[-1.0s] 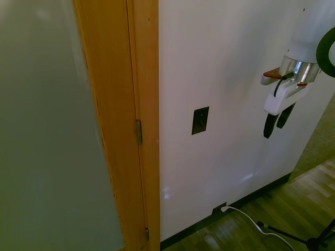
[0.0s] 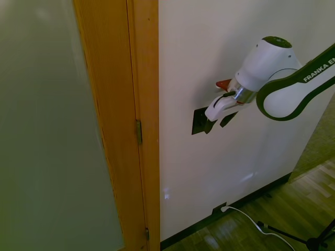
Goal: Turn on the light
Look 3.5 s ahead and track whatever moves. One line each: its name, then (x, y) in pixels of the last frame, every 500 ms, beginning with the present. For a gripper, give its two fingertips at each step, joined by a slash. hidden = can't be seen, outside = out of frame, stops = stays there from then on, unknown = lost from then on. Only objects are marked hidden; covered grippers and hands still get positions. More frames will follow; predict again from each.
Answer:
robot gripper: (206, 133)/(221, 127) (201, 132)/(215, 126) (197, 131)/(208, 126) (198, 129)/(203, 127) (198, 128)/(202, 126) (199, 125)/(203, 123) stops

